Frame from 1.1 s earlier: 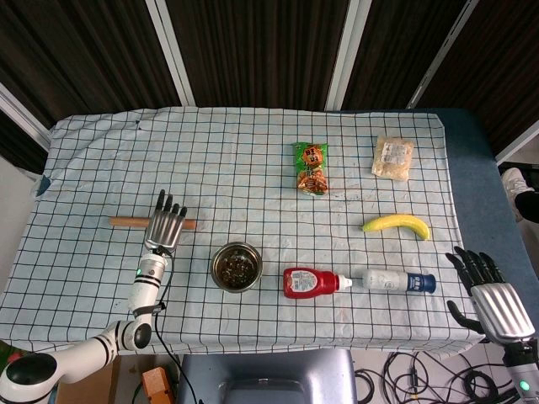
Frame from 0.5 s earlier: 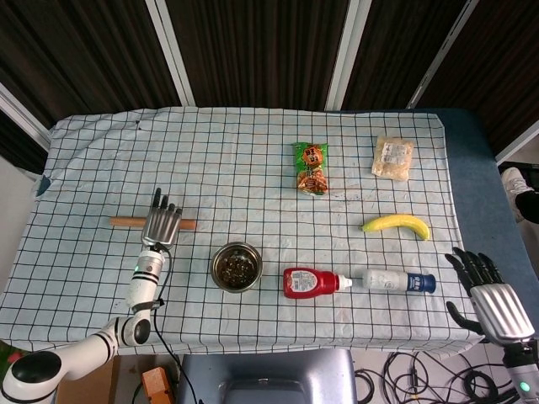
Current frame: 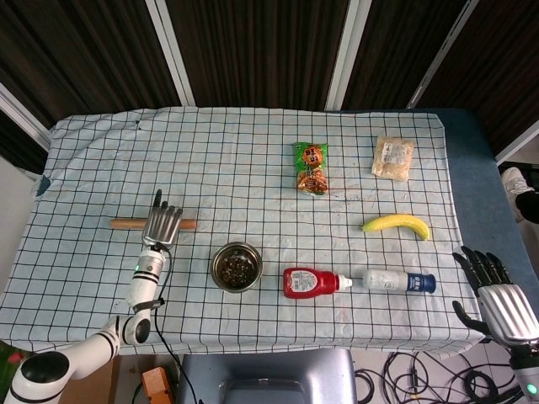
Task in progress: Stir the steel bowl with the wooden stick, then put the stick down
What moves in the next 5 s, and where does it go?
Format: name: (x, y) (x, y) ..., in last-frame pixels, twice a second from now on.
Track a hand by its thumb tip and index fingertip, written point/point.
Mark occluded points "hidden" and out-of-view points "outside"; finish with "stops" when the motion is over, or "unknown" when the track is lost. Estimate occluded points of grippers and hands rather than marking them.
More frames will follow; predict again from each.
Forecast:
wooden stick: (153, 224) (152, 210) (145, 194) (148, 202) (140, 207) (135, 208) (133, 213) (131, 216) (122, 221) (116, 223) (115, 225)
left robot hand: (172, 226) (168, 213) (151, 193) (145, 198) (137, 204) (127, 205) (126, 208) (125, 214) (119, 220) stops
right robot hand: (455, 302)/(454, 253) (448, 304)/(446, 255) (439, 308)/(434, 260) (443, 304)/(439, 258) stops

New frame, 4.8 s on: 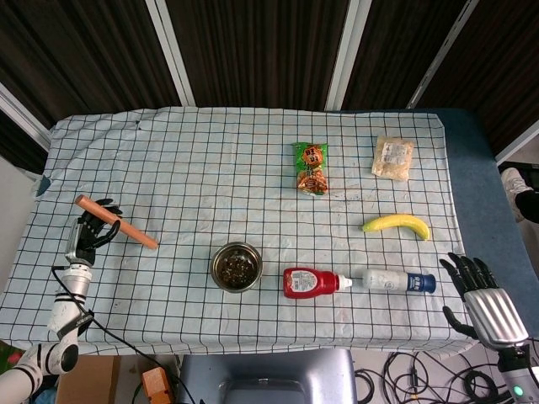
wooden stick: (116, 222) (114, 229) (112, 234) (124, 231) (178, 241) (211, 249) (215, 251) (218, 250) (222, 255) (186, 236) (135, 228)
left robot hand: (118, 221) (121, 218) (125, 217) (136, 223) (190, 231) (225, 238) (228, 239) (232, 239) (237, 244) (207, 229) (160, 239)
right robot hand: (445, 307)/(441, 259) (445, 308)/(441, 260) (444, 308)/(440, 260) (444, 309)/(439, 261) (446, 310)/(442, 262) (448, 310)/(444, 262) (450, 309)/(446, 261) (451, 309)/(448, 260) (454, 308)/(452, 259) (456, 309)/(454, 260) (451, 312)/(447, 263)

